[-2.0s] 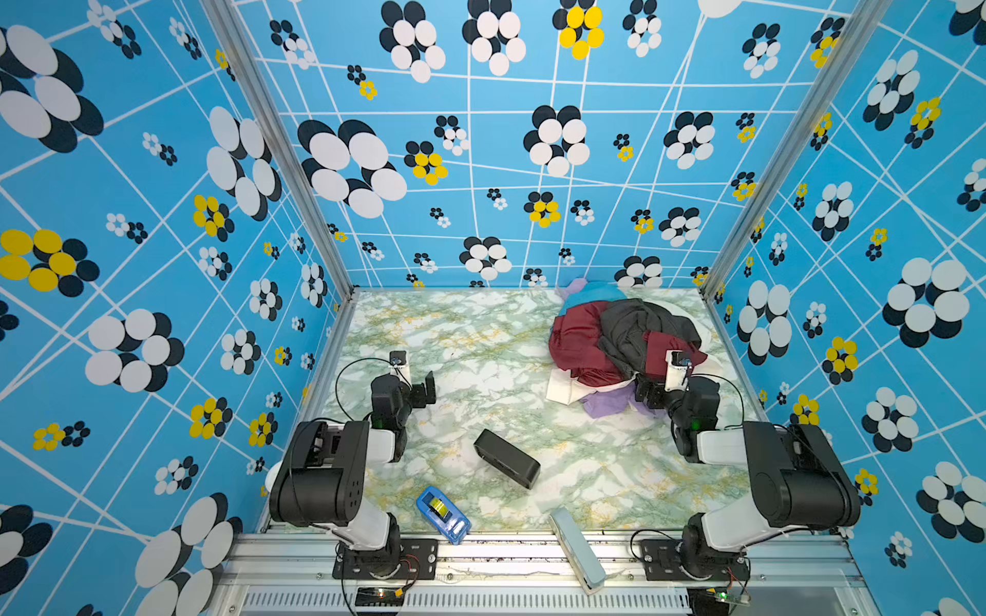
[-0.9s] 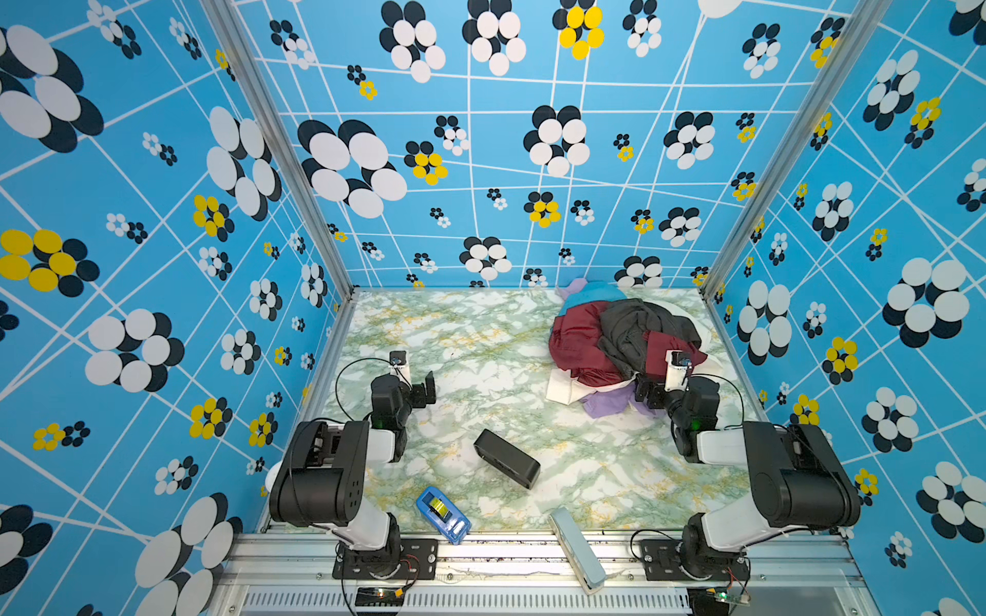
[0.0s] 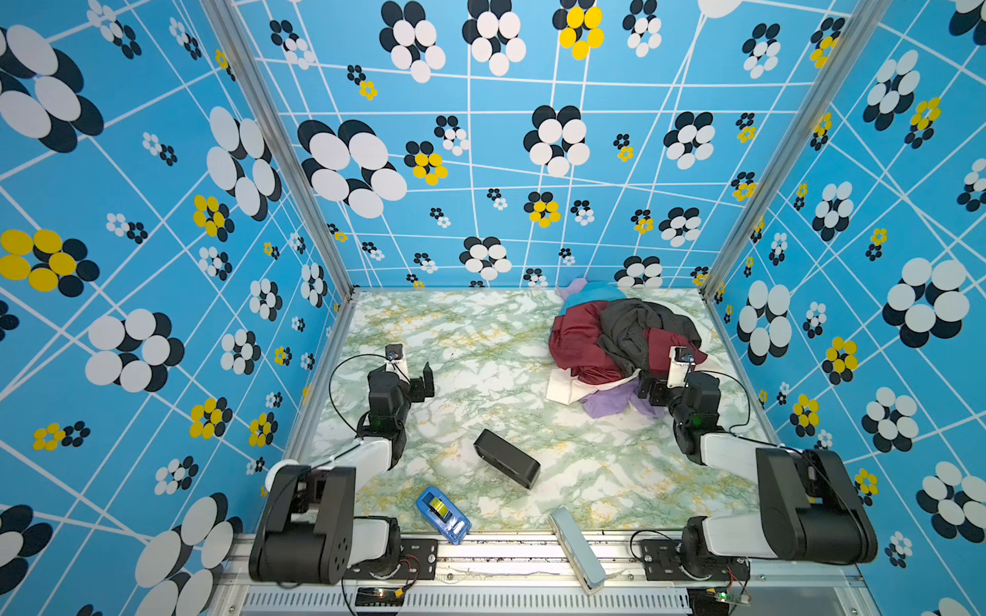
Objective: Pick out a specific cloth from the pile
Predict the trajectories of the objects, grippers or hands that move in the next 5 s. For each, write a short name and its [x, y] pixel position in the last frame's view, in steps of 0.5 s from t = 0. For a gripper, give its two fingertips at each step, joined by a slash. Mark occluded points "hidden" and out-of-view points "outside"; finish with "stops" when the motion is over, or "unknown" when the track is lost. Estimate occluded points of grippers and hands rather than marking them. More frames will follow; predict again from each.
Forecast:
maroon cloth: [607, 346] [607, 346] [607, 346] [607, 346] [607, 346] [610, 346] [613, 345] [612, 340] [604, 320] [603, 307] [603, 280]
dark grey cloth: [644, 333] [647, 333] [649, 333] [650, 333] [650, 333] [649, 333] [651, 334] [656, 351] [674, 372] [685, 387] [690, 392]
robot's left gripper: [390, 365]/[427, 365] [398, 347]/[442, 348] [426, 372]/[469, 378] [435, 380]/[477, 386] [437, 382]/[478, 388] [435, 383]/[477, 389] [432, 382]/[474, 387] [421, 383]/[464, 385] stops
robot's right gripper: [641, 370]/[677, 370] [667, 341]/[708, 348] [617, 350]/[648, 348] [562, 348]/[590, 341] [562, 348]/[592, 339] [574, 355]/[586, 351] [587, 339]/[588, 339] [590, 302]/[591, 302] [599, 276]/[599, 276] [618, 241]/[618, 241] [625, 212]/[625, 212]

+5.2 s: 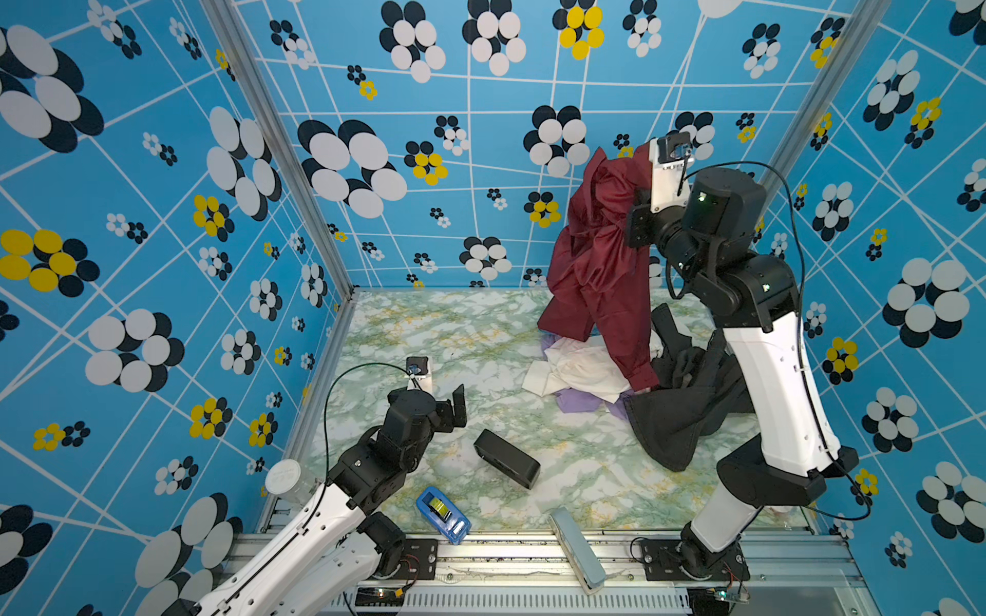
maroon cloth: [602, 265] [606, 246] [528, 248] [440, 282] [409, 330] [415, 357] [407, 379] [405, 379] [410, 373] stops
robot's left gripper: [419, 386]/[462, 387] [415, 385]/[458, 386] [400, 393]/[444, 392] [379, 404]/[425, 400] [373, 408]/[419, 403] [373, 409]/[419, 404] [373, 410]/[419, 404] [375, 412]/[421, 406] [374, 412]/[420, 406] [369, 400]/[417, 397] [359, 395]/[403, 387]
robot's right gripper: [638, 191]/[638, 191] [637, 158]/[637, 158] [547, 155]/[547, 155] [436, 199]/[436, 199] [407, 264]/[407, 264] [389, 323]/[389, 323] [392, 370]/[400, 372] [388, 370]/[410, 371] [390, 343]/[415, 339] [525, 331]/[555, 326] [631, 350]/[672, 349]

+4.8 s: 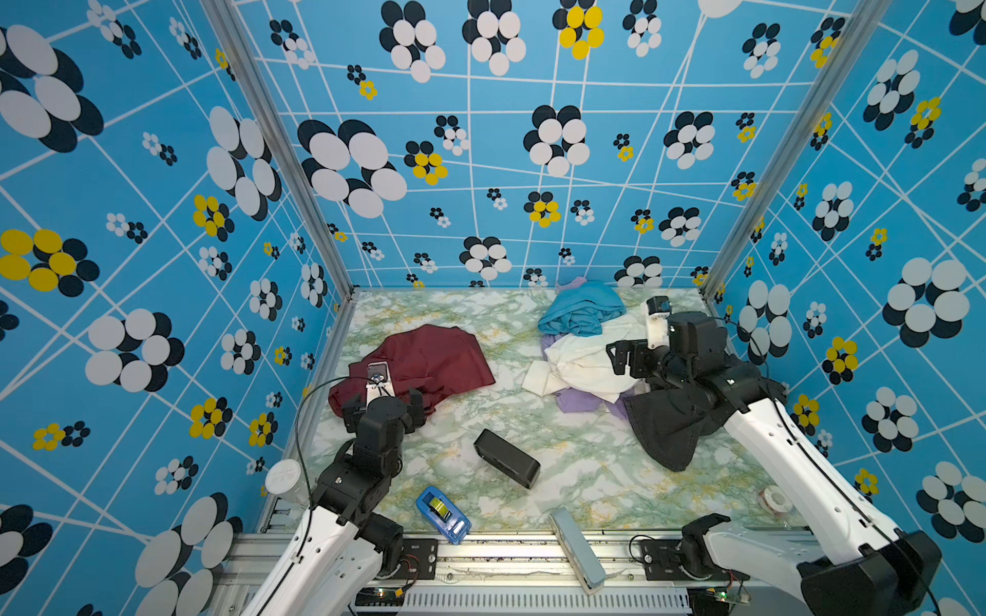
dark grey cloth: [693, 393] [693, 393] [693, 393] [691, 393] [687, 393] [679, 390] [701, 363] [657, 330] [645, 355] [639, 349] [640, 348]
robot's right gripper: [608, 348]/[646, 344] [654, 365]/[695, 370] [655, 370]/[693, 376] [686, 346]/[730, 359] [692, 372]/[728, 392] [685, 381]/[686, 382] [729, 333]/[733, 336] [660, 298]/[662, 299] [626, 309]/[651, 326] [657, 327]/[695, 335] [644, 379]/[679, 384]

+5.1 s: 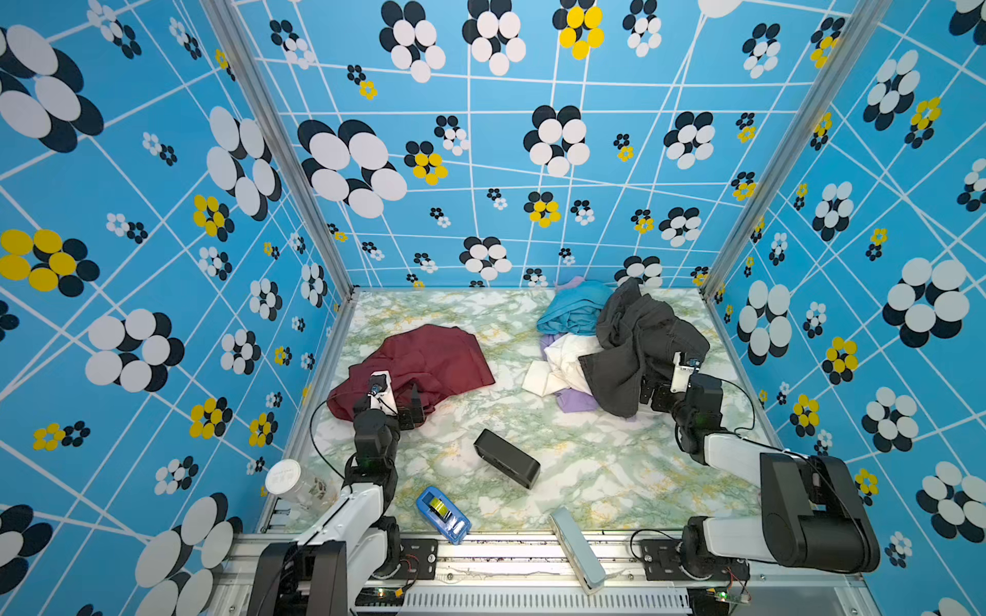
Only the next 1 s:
robot's left gripper: [375, 390]/[414, 387] [389, 380]/[425, 379] [393, 367]/[429, 367]

